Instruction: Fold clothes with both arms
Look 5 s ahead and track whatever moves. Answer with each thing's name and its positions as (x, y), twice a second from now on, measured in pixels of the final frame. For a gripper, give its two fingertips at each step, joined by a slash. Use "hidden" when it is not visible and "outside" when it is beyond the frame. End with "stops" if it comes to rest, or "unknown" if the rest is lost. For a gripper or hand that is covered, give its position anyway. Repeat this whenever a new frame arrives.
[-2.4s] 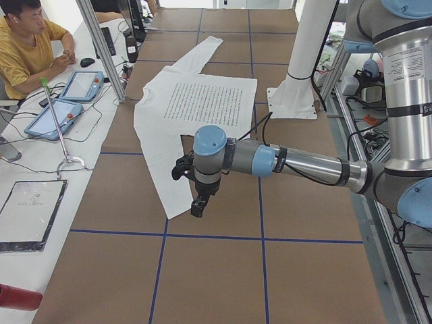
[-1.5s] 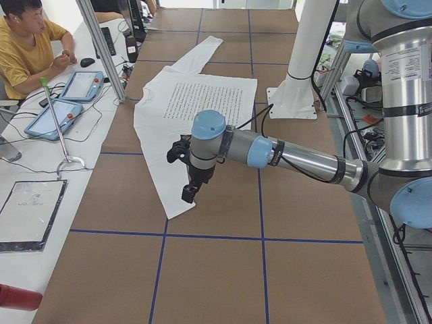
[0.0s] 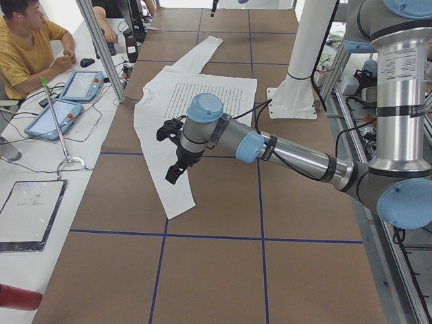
robot's right gripper: (212, 21)/(214, 16) (215, 34)/(218, 29) (217, 39)/(218, 35) (217, 41)/(218, 37) (218, 42)/(219, 39) (218, 41)/(218, 41) (215, 39)/(215, 39) (200, 31)/(200, 31) (183, 34)/(183, 34) (172, 49)/(172, 49) (170, 76)/(170, 76)

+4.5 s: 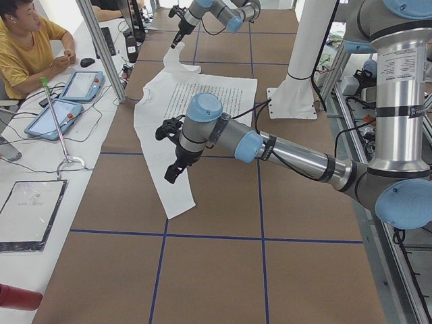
robot's left gripper: (171, 181)/(188, 165) (171, 182)/(188, 166) (172, 184)/(188, 168) (172, 184)/(188, 168) (172, 184)/(188, 168) (158, 174)/(176, 160) (159, 168)/(175, 154) (170, 181)/(181, 165) (175, 202)/(182, 185) (185, 207)/(191, 192) (191, 206)/(197, 193)
robot's right gripper: (172, 47)/(172, 47) (170, 75)/(170, 75) (175, 92)/(175, 92) (176, 99)/(176, 99) (177, 105)/(180, 100) (169, 97)/(175, 87) (164, 71)/(169, 63) (178, 39)/(179, 32) (191, 21)/(191, 15) stops

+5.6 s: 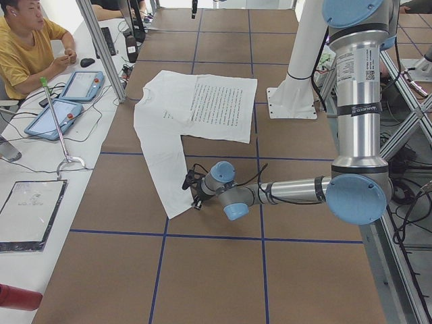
white long-sleeved shirt: (185, 120) (185, 118) (186, 116) (188, 113) (190, 109) (192, 107) stops
robot's left gripper: (193, 206)/(196, 198) (190, 198)/(190, 197) (171, 174)/(172, 174) (167, 131)/(167, 131) (178, 88)/(179, 88) (184, 72)/(184, 72) (198, 72)/(198, 71) (205, 77)/(207, 70) (202, 85)/(208, 73) (203, 101)/(210, 89) (217, 128)/(222, 114)
robot's right gripper: (193, 20)/(193, 13) (193, 20)/(193, 13) (193, 20)/(193, 14) (193, 20)/(193, 13) (193, 20)/(193, 13) (193, 20)/(193, 13) (193, 20)/(193, 13) (193, 20)/(193, 14) (193, 25)/(193, 19) (205, 41)/(207, 35) (230, 49)/(232, 43)

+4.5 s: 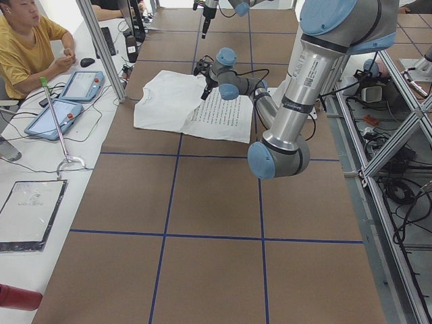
robot's left gripper: (203, 99)/(209, 87) (216, 126)/(221, 113) (231, 140)/(234, 126) (237, 145)/(239, 136) (241, 145)/(243, 138) (243, 142)/(245, 136) (245, 139)/(245, 138) (245, 135)/(245, 135) (245, 128)/(245, 128) stops
robot's right gripper: (203, 40)/(205, 34) (229, 48)/(231, 43) (238, 53)/(240, 47) (239, 53)/(241, 47) (239, 54)/(241, 48) (240, 54)/(241, 48) (240, 54)/(242, 48) (243, 57)/(244, 51) (250, 71)/(252, 65) (255, 80)/(257, 76) (254, 80)/(256, 76)

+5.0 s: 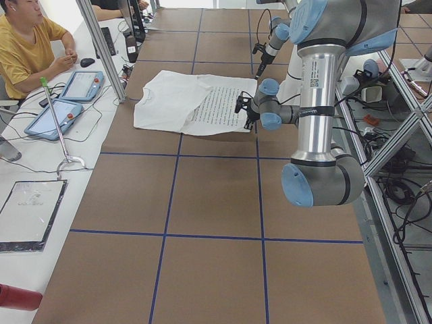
white long-sleeved shirt: (194, 103) (194, 103) (194, 103) (194, 103) (194, 103) (194, 103) (194, 103) (194, 103) (202, 102) (211, 101) (208, 103)
robot's left gripper: (245, 128)/(245, 128) (245, 128)/(245, 127) (245, 127)/(245, 127) (245, 127)/(245, 127) (245, 127)/(245, 127) (245, 127)/(245, 127) (245, 126)/(245, 126) (246, 124)/(246, 124) (251, 112)/(251, 112) (265, 85)/(265, 85) (238, 75)/(238, 75)
robot's right gripper: (254, 80)/(256, 76) (251, 80)/(253, 77) (251, 84)/(252, 80) (249, 83)/(251, 79) (250, 83)/(252, 78) (252, 83)/(253, 79) (252, 83)/(254, 80) (251, 79)/(251, 79) (251, 64)/(251, 63) (256, 43)/(256, 43) (236, 39)/(237, 39)

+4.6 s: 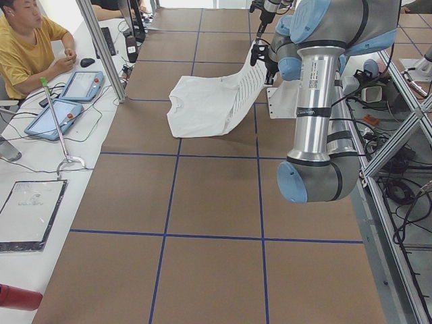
white long-sleeved shirt: (213, 101) (207, 103) (201, 104) (198, 106) (197, 107) (197, 108) (198, 108) (198, 108) (197, 108) (197, 108) (191, 111)
robot's left gripper: (264, 82)/(264, 82) (228, 76)/(228, 75) (187, 89)/(187, 89) (176, 108)/(176, 108) (173, 120)/(173, 120) (177, 115)/(179, 112) (198, 125)/(202, 114) (214, 135)/(216, 122) (223, 137)/(224, 127) (224, 128)/(224, 128) (195, 134)/(195, 134)
robot's right gripper: (254, 42)/(255, 42) (230, 39)/(231, 39) (202, 47)/(203, 46) (192, 55)/(193, 55) (189, 63)/(190, 62) (185, 65)/(188, 60) (189, 60)/(192, 52) stops

